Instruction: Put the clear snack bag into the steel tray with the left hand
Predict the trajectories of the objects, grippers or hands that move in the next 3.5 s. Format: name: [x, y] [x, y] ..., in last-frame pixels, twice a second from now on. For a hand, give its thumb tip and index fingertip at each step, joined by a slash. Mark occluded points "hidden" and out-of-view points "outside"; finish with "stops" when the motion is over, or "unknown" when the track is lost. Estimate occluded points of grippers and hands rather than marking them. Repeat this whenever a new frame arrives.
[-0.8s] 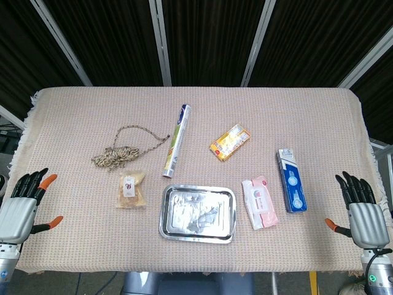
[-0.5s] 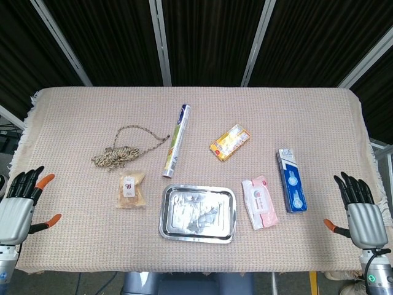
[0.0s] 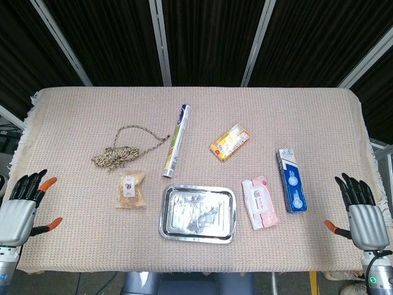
clear snack bag: [131, 189] [131, 189] [131, 189] [132, 190] [134, 188] [147, 195] [176, 209] [189, 214]
left robot hand: [61, 219]/[56, 179] [84, 215]/[88, 175] [111, 211]/[122, 172] [129, 210]/[142, 174] [137, 202]/[144, 177] [150, 206]/[158, 185] [174, 220]/[190, 188] [155, 216]/[169, 175]
right robot hand: [325, 221]/[335, 178] [326, 222]/[337, 178] [327, 222]/[339, 178] [329, 222]/[341, 179] [330, 223]/[342, 179] stops

